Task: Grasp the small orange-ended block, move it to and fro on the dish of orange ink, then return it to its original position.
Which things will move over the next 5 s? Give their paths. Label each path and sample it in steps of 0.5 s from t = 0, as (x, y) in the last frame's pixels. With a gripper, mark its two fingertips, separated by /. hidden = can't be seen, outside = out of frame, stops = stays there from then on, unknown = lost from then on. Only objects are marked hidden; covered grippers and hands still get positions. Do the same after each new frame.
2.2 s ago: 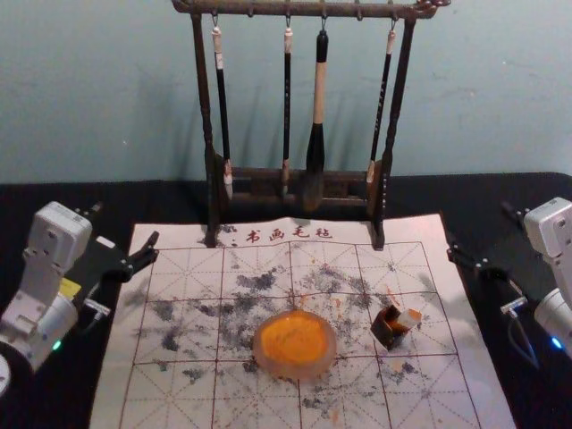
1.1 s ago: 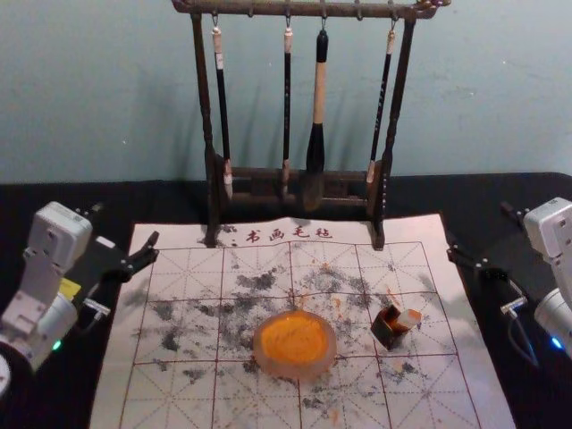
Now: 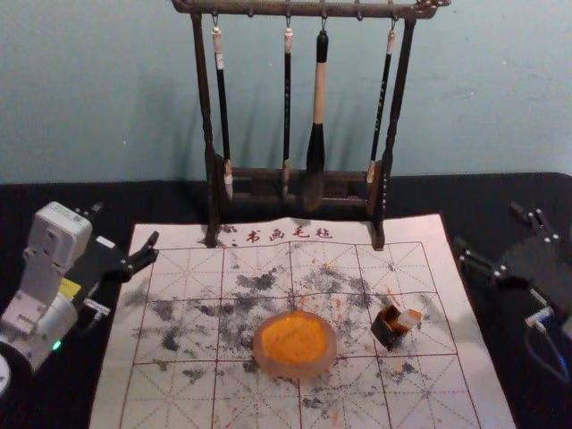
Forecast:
robot's right gripper: (459, 237)/(511, 205) (447, 305)/(486, 259) (428, 333)/(460, 285) (416, 335)/(445, 288) (406, 330)/(434, 284) (396, 330)/(423, 283) (394, 331)/(421, 285) (395, 331)/(421, 285) (396, 326)/(418, 288) (403, 315)/(413, 299) (408, 311)/(412, 304)

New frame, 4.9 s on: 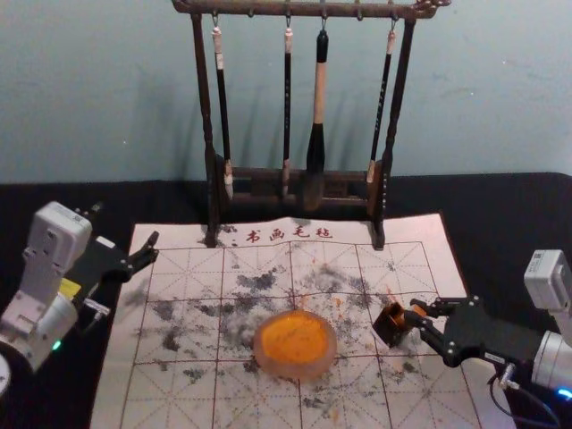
small orange ink stick: (405, 321) (405, 321) (404, 321) (404, 322) (415, 308) (420, 291) (391, 304) (361, 317) (332, 330) (318, 338) (307, 337)
robot's right gripper: (408, 311)/(412, 304) (408, 311)/(412, 304) (406, 312)/(409, 306) (406, 312)/(409, 305) (419, 299)/(423, 292) (425, 283)/(429, 276) (389, 290)/(391, 282) (351, 303)/(353, 294) (332, 322)/(333, 314) (316, 333)/(317, 325) (305, 329)/(306, 321)

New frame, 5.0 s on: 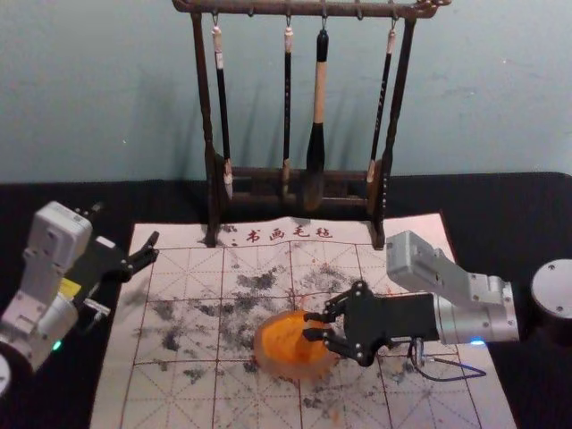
small orange ink stick: (307, 337) (303, 332) (310, 321) (318, 329) (303, 337) (294, 327) (303, 329) (313, 331) (316, 329) (314, 324) (313, 320)
robot's right gripper: (305, 329)/(306, 321) (300, 323)/(300, 315) (307, 311)/(308, 303) (316, 319)/(317, 311) (300, 329)/(301, 321) (290, 318)/(291, 310) (297, 306)/(298, 298) (315, 314)/(317, 307) (308, 332)/(309, 324) (299, 324)/(300, 316) (310, 308)/(312, 300)

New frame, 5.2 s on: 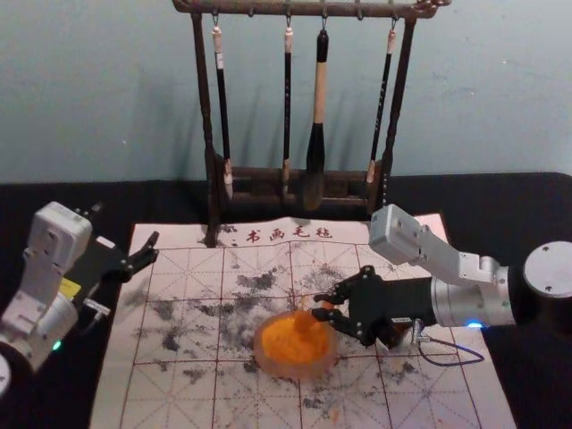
small orange ink stick: (313, 318) (310, 328) (307, 331) (304, 323) (333, 313) (370, 302) (407, 290) (414, 303) (414, 308) (410, 311) (408, 315)
robot's right gripper: (314, 309)/(316, 301) (318, 325)/(319, 317) (307, 327)/(307, 319) (305, 316)/(306, 309) (315, 311)/(316, 303) (354, 290)/(355, 282) (411, 285)/(413, 277) (420, 300)/(423, 292) (416, 302)/(419, 295) (412, 306)/(415, 299) (410, 311)/(412, 304)

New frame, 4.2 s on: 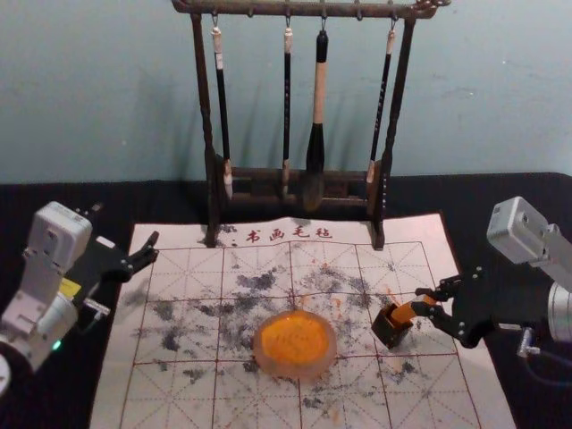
small orange ink stick: (412, 308) (409, 313) (407, 317) (405, 321) stops
robot's right gripper: (415, 302)/(417, 295) (410, 308)/(413, 301) (409, 312)/(411, 305) (407, 316)/(410, 309) (406, 315)/(408, 308) (405, 314)/(408, 308) (405, 314)/(408, 308) (399, 325)/(409, 297) (396, 336)/(414, 287) (393, 322)/(414, 272) (438, 234)/(484, 196)

